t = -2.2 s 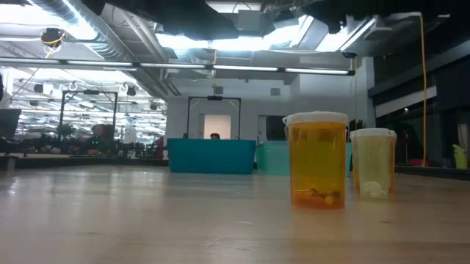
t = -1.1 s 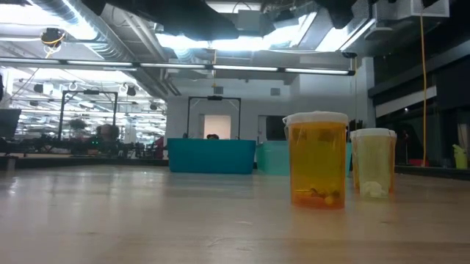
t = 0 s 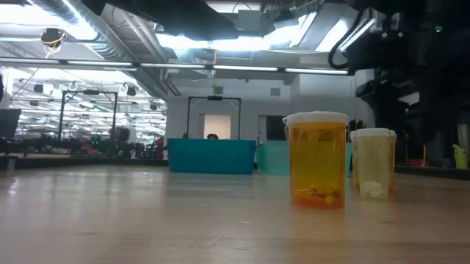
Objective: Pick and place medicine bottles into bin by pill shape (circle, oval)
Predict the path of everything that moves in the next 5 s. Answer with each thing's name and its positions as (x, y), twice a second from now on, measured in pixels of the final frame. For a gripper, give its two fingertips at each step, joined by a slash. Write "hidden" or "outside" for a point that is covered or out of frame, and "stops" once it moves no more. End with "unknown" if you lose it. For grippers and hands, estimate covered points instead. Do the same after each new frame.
amber pill bottle with white cap: (374, 161) (370, 161) (357, 155) (345, 149) hidden hidden hidden hidden hidden hidden hidden
robot's right gripper: (423, 138)/(384, 140) (386, 146)/(347, 147) (379, 151)/(345, 151) (338, 125)/(328, 123) (288, 94)/(292, 95) (281, 141)/(288, 142) (280, 143)/(289, 145) (290, 123)/(299, 127) (376, 67)/(372, 81) outside outside

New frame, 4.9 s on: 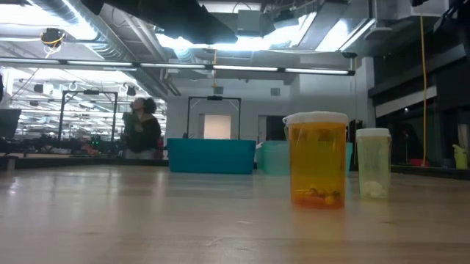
robot's right gripper: outside outside outside outside outside outside outside outside/(469, 130) outside/(461, 129) outside outside

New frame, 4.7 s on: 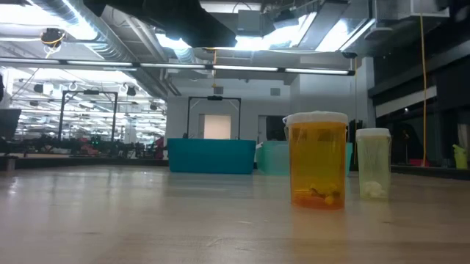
amber pill bottle with white cap: hidden hidden hidden hidden hidden hidden hidden hidden (368, 85) (311, 105) hidden
robot's right gripper: outside outside outside outside outside outside outside outside (363, 72)/(362, 65) (305, 103)/(311, 101) (304, 138)/(310, 139)

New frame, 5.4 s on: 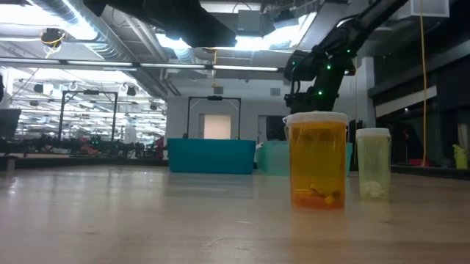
amber pill bottle with white cap: hidden hidden hidden hidden hidden hidden hidden hidden hidden (418, 124) (328, 102)
robot's right gripper: (301, 148)/(308, 147) (302, 124)/(311, 126) (376, 95)/(373, 100) outside outside outside outside outside outside (438, 129)/(415, 120) (327, 104)/(323, 96)

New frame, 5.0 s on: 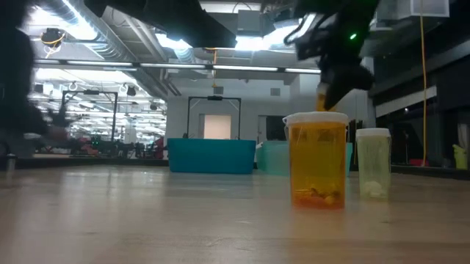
amber pill bottle with white cap: (328, 102) (313, 117) hidden hidden hidden hidden hidden hidden hidden hidden hidden
robot's right gripper: (327, 104)/(323, 96) (305, 124)/(307, 121) (304, 147)/(307, 145) (306, 151)/(311, 148) (301, 148)/(306, 146) (298, 147)/(304, 146) (297, 147)/(304, 145) (299, 129)/(306, 130) (353, 98)/(353, 100) outside/(462, 104) outside

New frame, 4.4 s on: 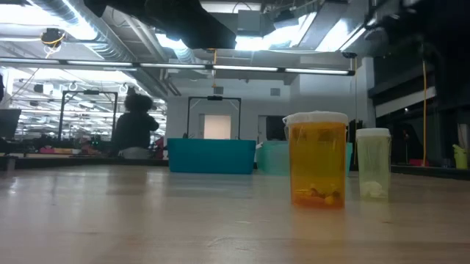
robot's left gripper: (235, 45)/(234, 38) (235, 45)/(234, 38) (235, 45)/(234, 38) (235, 45)/(234, 38) (235, 45)/(234, 37) (235, 45)/(234, 37) (235, 45)/(234, 37) (235, 46)/(234, 37) (235, 47)/(234, 38) (235, 46)/(234, 38) (214, 12)/(215, 2)
robot's right gripper: (447, 92)/(440, 95) outside outside outside outside outside outside outside outside outside/(433, 71) (312, 46)/(308, 43)

